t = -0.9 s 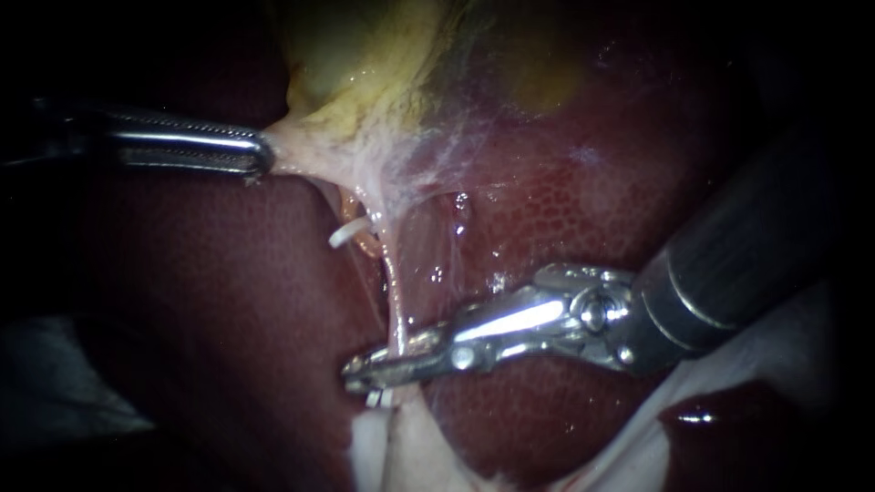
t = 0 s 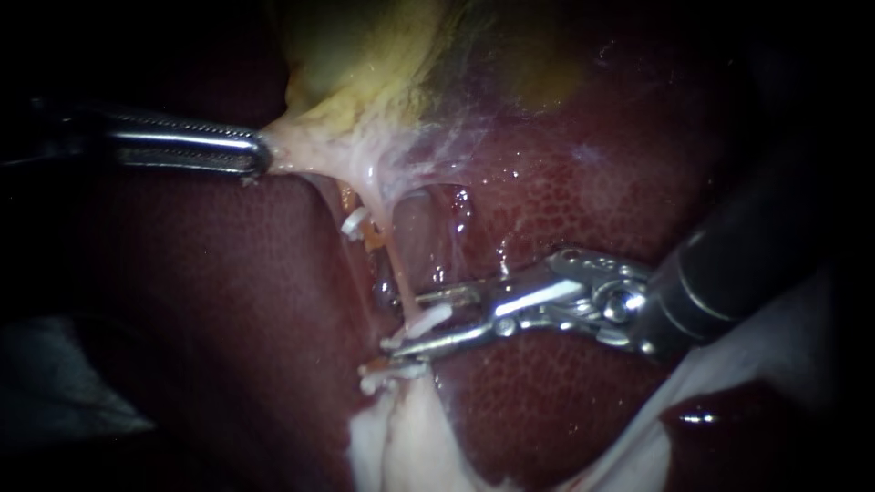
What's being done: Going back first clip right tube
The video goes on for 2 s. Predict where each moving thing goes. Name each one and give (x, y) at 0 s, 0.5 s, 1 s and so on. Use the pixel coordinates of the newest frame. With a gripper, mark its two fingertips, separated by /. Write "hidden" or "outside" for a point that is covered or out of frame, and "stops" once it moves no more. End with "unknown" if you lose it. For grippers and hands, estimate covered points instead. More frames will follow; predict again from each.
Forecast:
white surgical clip: (417, 327) (377, 333) (380, 332) (388, 329) (401, 336)
thin pink tube: (402, 287) (384, 290) (383, 290) (390, 290) (401, 294)
left gripper: (268, 145)/(264, 167) (265, 144)/(261, 165) (264, 144)/(260, 165) (262, 142)/(258, 164) (282, 156)/(277, 177)
right gripper: (391, 302)/(383, 354) (407, 325)/(414, 391) (392, 313)/(403, 384) (492, 250)/(494, 338) (535, 234)/(535, 322)

